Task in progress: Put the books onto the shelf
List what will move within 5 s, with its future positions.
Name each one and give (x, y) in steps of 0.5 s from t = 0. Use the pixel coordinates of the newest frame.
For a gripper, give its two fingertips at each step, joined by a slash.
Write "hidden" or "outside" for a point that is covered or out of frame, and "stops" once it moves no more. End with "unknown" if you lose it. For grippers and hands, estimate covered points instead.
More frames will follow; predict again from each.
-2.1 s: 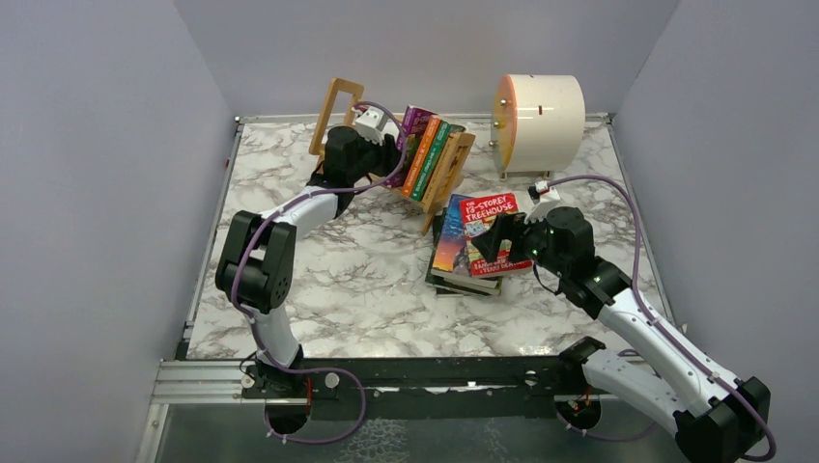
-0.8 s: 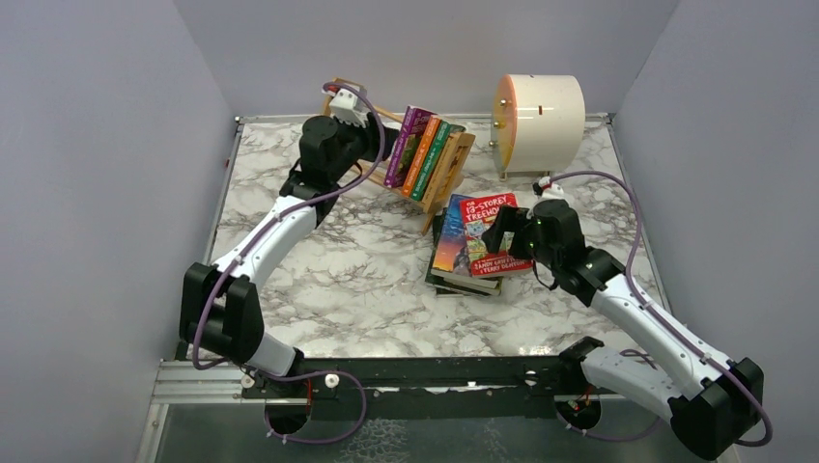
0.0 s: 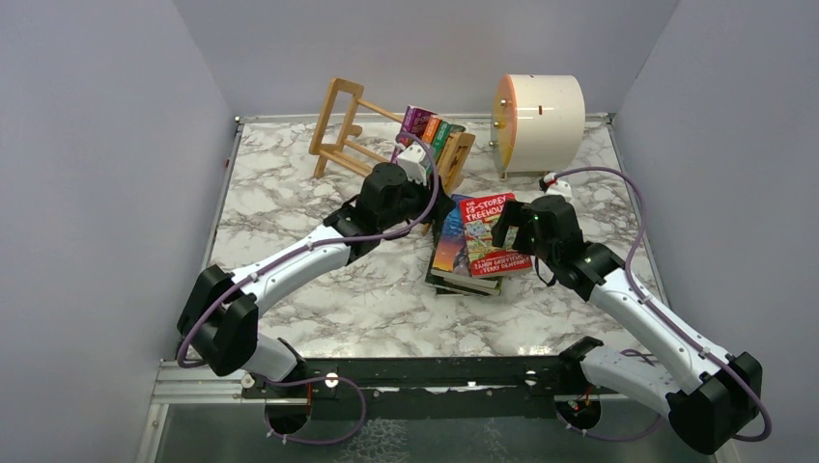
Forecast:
red Treehouse book: (496, 234) (496, 234) (489, 233) (481, 230) (476, 229) (471, 230) (469, 230) (468, 229) (467, 229) (465, 228) (469, 222)
robot's left gripper: (442, 199)/(455, 203) (451, 220)/(464, 224) (444, 230)/(457, 234) (432, 239)/(452, 243) (434, 236)/(453, 238) (434, 240)/(452, 241) (440, 241)/(457, 241) (445, 243)/(461, 244) (450, 246)/(465, 247) (449, 243)/(458, 243) (454, 240)/(458, 240)
robot's right gripper: (494, 228)/(532, 234) (495, 229)/(532, 234) (483, 233)/(518, 235) (477, 235)/(510, 234) (472, 234)/(504, 233) (466, 235)/(497, 232) (463, 237)/(492, 234) (463, 239)/(492, 235) (464, 239)/(494, 236) (461, 245)/(489, 238) (461, 247)/(489, 239)

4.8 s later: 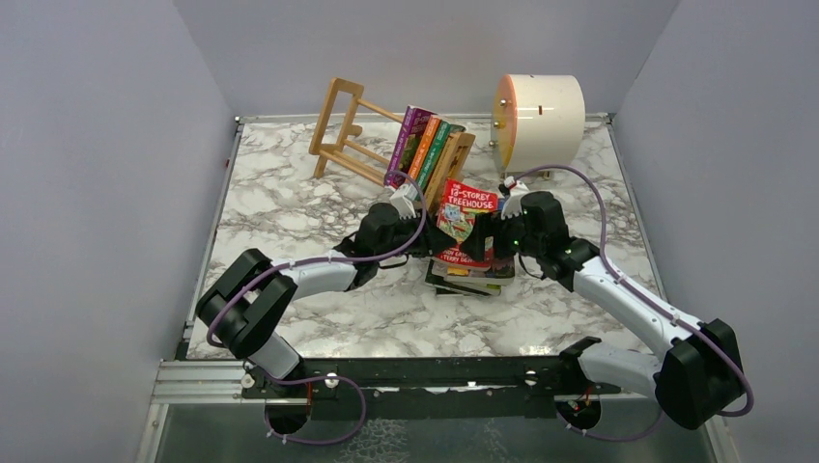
red Treehouse book: (465, 224) (477, 219) (432, 136) (397, 93) (378, 109) (383, 117) (388, 127) (391, 135) stops
robot's left gripper: (451, 241)/(456, 241) (461, 234)/(464, 235) (443, 144)/(448, 146) (361, 103)/(367, 104) (358, 129)/(363, 131) (370, 133)/(374, 135) (374, 145)/(378, 147) (378, 153)/(382, 155) (383, 155)/(387, 156) stops

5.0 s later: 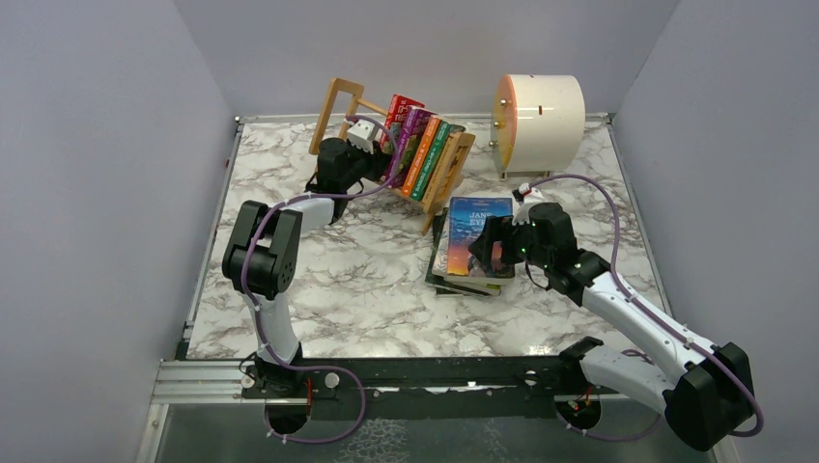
robot's left gripper: (386, 153)/(390, 155) (386, 155)/(390, 157) (384, 156)/(390, 159) (379, 148)/(392, 154) (381, 141)/(394, 147) (388, 141)/(394, 144) (390, 143)/(394, 145) (392, 144)/(396, 146) (390, 145)/(399, 150) (383, 143)/(394, 148) (373, 133)/(385, 137)

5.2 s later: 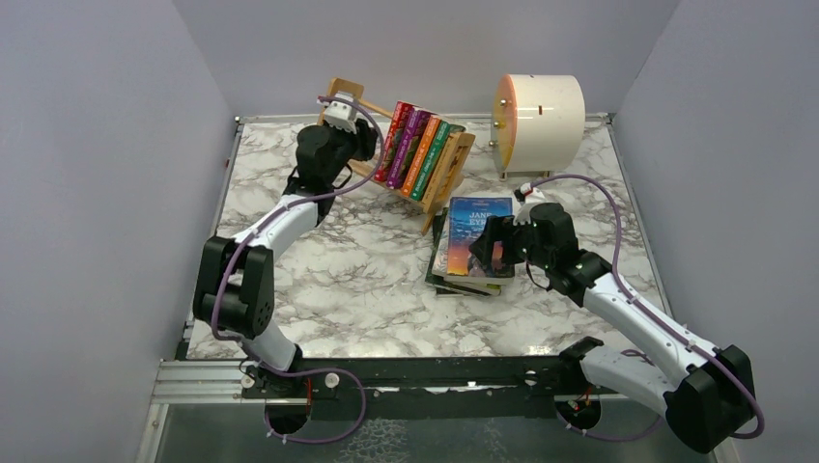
blue Jane Eyre book: (480, 238) (480, 238) (480, 238) (480, 238) (480, 238) (480, 238) (476, 237) (466, 236) stops
robot's left gripper: (363, 124)/(377, 128) (391, 148)/(412, 156) (423, 206)/(446, 215) (432, 231)/(454, 237) (435, 236)/(457, 241) (437, 235)/(459, 240) (438, 236)/(460, 240) (440, 236)/(461, 240) (438, 233)/(460, 237) (439, 231)/(455, 233) (443, 227)/(456, 229)
robot's right gripper: (471, 246)/(502, 241) (484, 227)/(519, 229) (486, 232)/(521, 236) (482, 236)/(515, 239) (479, 238)/(512, 240) (480, 237)/(513, 240) (478, 239)/(511, 241) (465, 245)/(495, 241) stops

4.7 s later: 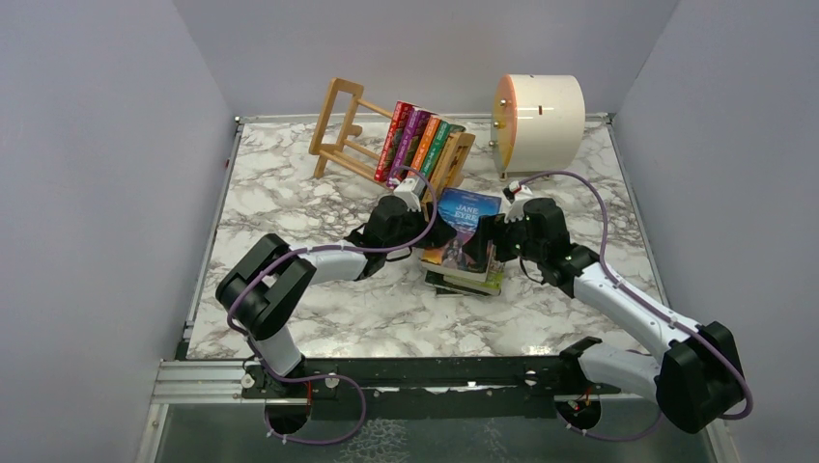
blue Jane Eyre book: (462, 231) (465, 230) (471, 233) (471, 238) (471, 238) (474, 236) (480, 237) (487, 239) (482, 208) (458, 126) (433, 100)
robot's left gripper: (441, 229)/(456, 231) (444, 226)/(457, 228) (448, 233)/(458, 235) (448, 243)/(457, 244) (449, 243)/(457, 244) (457, 241)/(465, 243) (464, 250)/(471, 252) (472, 250)/(477, 252) (477, 234)/(483, 237) (442, 139)/(450, 143) (432, 135)/(440, 139)
robot's right gripper: (463, 247)/(491, 241) (465, 248)/(494, 243) (468, 251)/(498, 246) (469, 252)/(499, 247) (469, 252)/(498, 246) (471, 251)/(501, 246) (470, 251)/(500, 245) (479, 248)/(512, 245) (502, 233)/(538, 239) (503, 237)/(539, 244) (502, 239)/(538, 246)

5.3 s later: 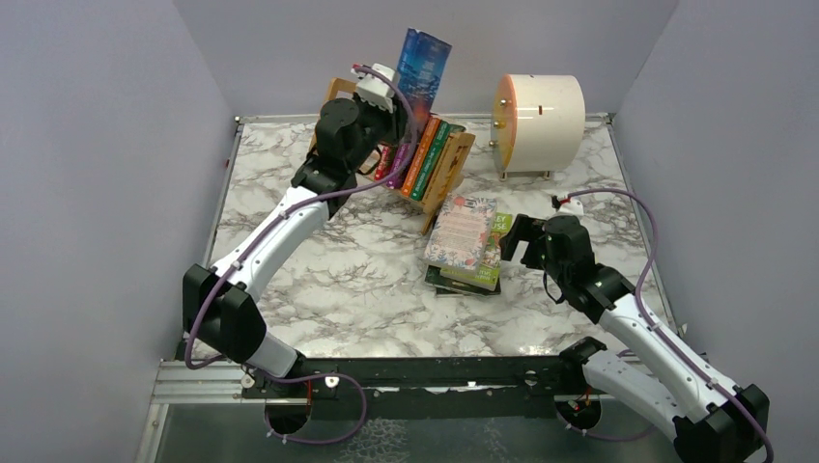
blue Jane Eyre book: (417, 84) (334, 65) (368, 102) (376, 117) (384, 125) (387, 126) (390, 124) (393, 123) (393, 127) stops
robot's left gripper: (397, 98)/(406, 102) (326, 78)/(335, 79) (354, 109)/(361, 112) (365, 131)/(372, 134) (372, 136)/(379, 139) (374, 136)/(380, 139) (378, 132)/(385, 135) (382, 132)/(388, 136) (380, 136)/(389, 141) (380, 127)/(392, 134) (385, 130)/(396, 137)

